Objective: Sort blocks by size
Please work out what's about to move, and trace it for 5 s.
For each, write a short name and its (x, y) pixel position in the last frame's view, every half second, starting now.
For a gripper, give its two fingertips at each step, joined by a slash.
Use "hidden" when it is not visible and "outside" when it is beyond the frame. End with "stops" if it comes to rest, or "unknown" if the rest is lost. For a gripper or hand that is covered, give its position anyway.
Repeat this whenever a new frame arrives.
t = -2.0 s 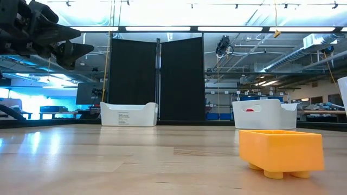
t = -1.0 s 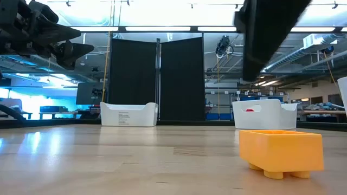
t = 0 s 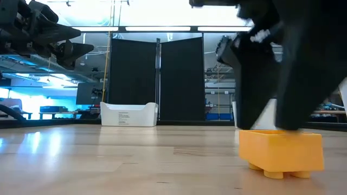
yellow toy building block: (281, 153) (268, 148) (254, 126) (224, 48) hidden hidden hidden hidden hidden hidden hidden
robot's right gripper: (282, 127)/(244, 127) (270, 158)/(242, 148) (262, 156)/(247, 150) (226, 35)/(226, 46) outside outside outside outside outside outside outside/(291, 15)

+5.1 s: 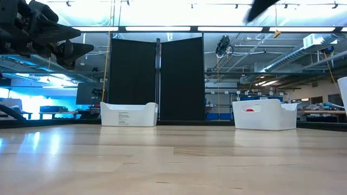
robot's right gripper: outside/(258, 22) (180, 33)/(193, 38) (178, 42)/(185, 52) (227, 41)/(226, 54) (259, 48)/(251, 63) (269, 44)/(258, 59) (274, 41)/(261, 57) (283, 40)/(268, 56) (283, 43)/(268, 57) stops

